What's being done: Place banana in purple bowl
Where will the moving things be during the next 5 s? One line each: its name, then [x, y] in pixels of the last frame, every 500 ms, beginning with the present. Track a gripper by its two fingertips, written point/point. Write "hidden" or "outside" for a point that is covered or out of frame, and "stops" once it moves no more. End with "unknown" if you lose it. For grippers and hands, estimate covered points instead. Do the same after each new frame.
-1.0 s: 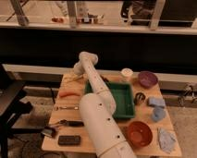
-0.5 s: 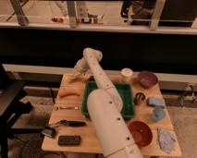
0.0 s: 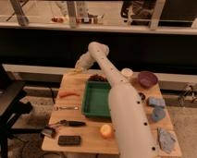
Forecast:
yellow banana: [76, 72] [80, 70] [93, 67] [108, 66] [123, 68] [134, 70] [138, 70] [141, 71] [144, 71] [145, 72] [146, 73]
robot's right gripper: [76, 69]/[75, 68] [82, 66]/[81, 65] [94, 64]/[94, 62] [111, 63]/[111, 61] [126, 65]/[126, 63] [138, 68]/[139, 66] [144, 71]/[145, 69] [145, 69]/[146, 67] [145, 68]/[146, 66] [146, 71]/[148, 66] [146, 73]/[150, 66]

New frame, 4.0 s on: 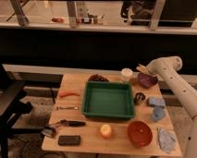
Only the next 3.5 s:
yellow banana: [144, 71] [145, 72] [146, 73] [147, 75] [148, 76] [149, 77] [149, 79] [148, 82]
robot's right gripper: [145, 68]/[146, 66] [146, 71]/[148, 66] [146, 73]/[150, 66] [147, 74]/[151, 68] [148, 75]/[151, 69] [148, 76]/[152, 69] [147, 78]/[153, 68] [137, 81]/[145, 65]

